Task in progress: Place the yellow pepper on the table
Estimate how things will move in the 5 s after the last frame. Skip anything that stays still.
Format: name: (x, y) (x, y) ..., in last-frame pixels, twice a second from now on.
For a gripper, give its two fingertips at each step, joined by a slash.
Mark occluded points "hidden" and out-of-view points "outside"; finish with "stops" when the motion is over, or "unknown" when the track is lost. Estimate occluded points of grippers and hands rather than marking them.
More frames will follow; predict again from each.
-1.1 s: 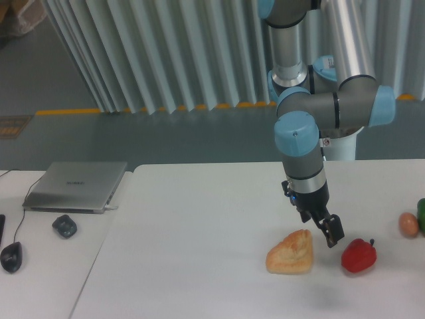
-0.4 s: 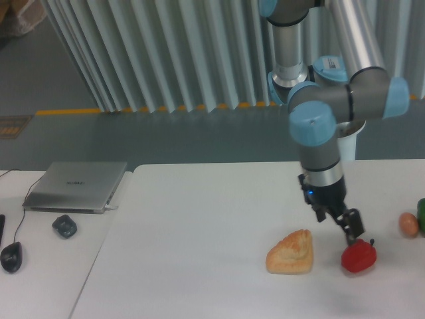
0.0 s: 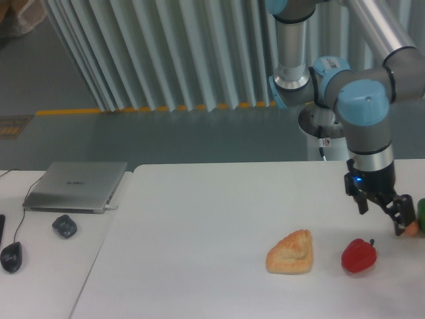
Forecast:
gripper: (401, 232)/(367, 213) outside/(416, 206) outside outside outside outside outside outside outside outside outside

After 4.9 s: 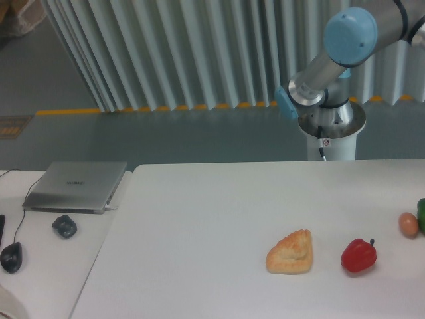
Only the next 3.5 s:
yellow bell pepper: hidden hidden (420, 239) (362, 258) (330, 273) (324, 277) stops
gripper: outside outside outside (379, 263)/(365, 257) (335, 276)/(323, 269) (338, 278)/(320, 266) (352, 273)/(320, 253) (327, 229)/(311, 201)

